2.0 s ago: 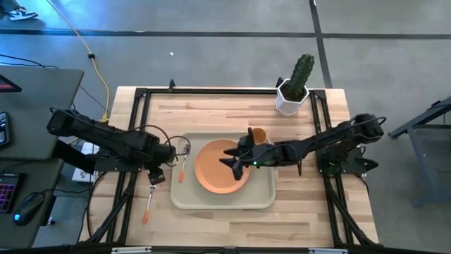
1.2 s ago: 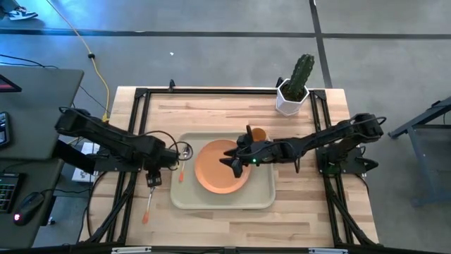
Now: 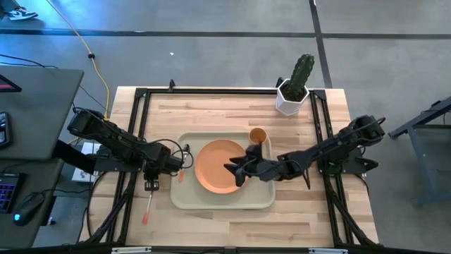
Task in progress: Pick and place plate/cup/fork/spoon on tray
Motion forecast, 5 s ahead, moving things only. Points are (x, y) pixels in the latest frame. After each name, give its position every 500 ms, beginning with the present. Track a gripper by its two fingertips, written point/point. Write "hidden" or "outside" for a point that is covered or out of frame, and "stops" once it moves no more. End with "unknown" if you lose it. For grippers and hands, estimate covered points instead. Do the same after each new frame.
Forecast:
fork with orange handle: (149, 204) (149, 204) (151, 203) (155, 197) (154, 200) (153, 201) (159, 197) (170, 191) (181, 185) (193, 181) (192, 180)
robot's left gripper: (150, 179)/(150, 179) (152, 173)/(152, 177) (157, 174)/(157, 180) (156, 176)/(157, 178) (158, 174)/(159, 178) (161, 172)/(161, 177) (163, 175)/(163, 178) (161, 178)/(161, 178) (186, 162)/(186, 162) (195, 151)/(195, 151) (192, 153)/(192, 153)
robot's right gripper: (224, 164)/(229, 159) (225, 165)/(230, 160) (225, 165)/(230, 160) (225, 165)/(230, 160) (225, 165)/(230, 160) (225, 165)/(230, 160) (225, 164)/(230, 159) (225, 163)/(230, 158) (213, 164)/(217, 159) (198, 156)/(203, 150) (193, 159)/(197, 153)

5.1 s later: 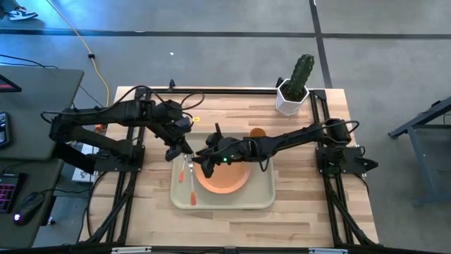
fork with orange handle: (192, 181) (191, 181) (183, 167) (191, 166) (191, 157) (194, 159) stops
robot's left gripper: (192, 152)/(192, 152) (192, 154)/(192, 154) (187, 143)/(187, 147) (183, 141)/(184, 146) (182, 138)/(184, 143) (179, 140)/(182, 145) (181, 140)/(183, 145) (182, 139)/(185, 144) (185, 130)/(187, 135) (187, 131)/(190, 135) (176, 138)/(179, 142)
robot's right gripper: (193, 158)/(196, 153) (192, 156)/(193, 154) (193, 150)/(193, 150) (196, 148)/(196, 148) (194, 136)/(194, 136) (196, 142)/(196, 142) (195, 142)/(196, 141) (195, 143)/(198, 138) (194, 126)/(197, 121) (223, 126)/(226, 123) (236, 129)/(238, 126)

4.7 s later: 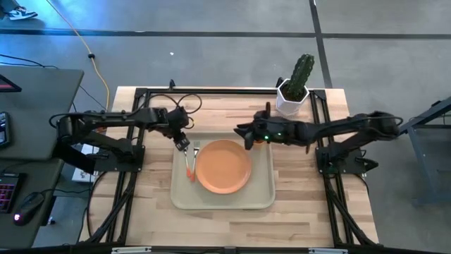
robot's left gripper: (181, 134)/(184, 138) (175, 139)/(179, 143) (182, 136)/(185, 141) (180, 137)/(182, 141) (186, 136)/(188, 142) (184, 135)/(186, 140) (190, 136)/(191, 141) (202, 122)/(203, 125) (200, 107)/(200, 107) (196, 104)/(196, 104) (193, 90)/(193, 90)
robot's right gripper: (233, 129)/(236, 126) (236, 129)/(238, 126) (236, 131)/(238, 128) (236, 131)/(238, 128) (236, 130)/(239, 128) (236, 130)/(239, 127) (236, 131)/(238, 128) (238, 135)/(239, 132) (262, 140)/(262, 139) (280, 122)/(280, 122) (290, 132)/(290, 132)

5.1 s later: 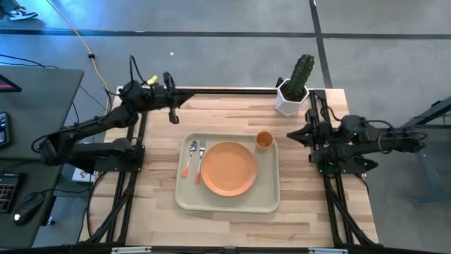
robot's left gripper: (195, 93)/(195, 93) (187, 107)/(187, 107) (178, 113)/(178, 113) (174, 118)/(174, 118) (177, 121)/(177, 121) (177, 128)/(177, 128) (178, 131)/(178, 131) (180, 134)/(180, 134) stops
robot's right gripper: (288, 134)/(288, 134) (296, 134)/(296, 134) (291, 132)/(291, 132) (289, 137)/(289, 137) (288, 139)/(288, 139) (291, 147)/(291, 147) (286, 151)/(286, 151) (284, 149)/(284, 149) (283, 149)/(283, 149) (287, 151)/(287, 151) (286, 153)/(286, 153)

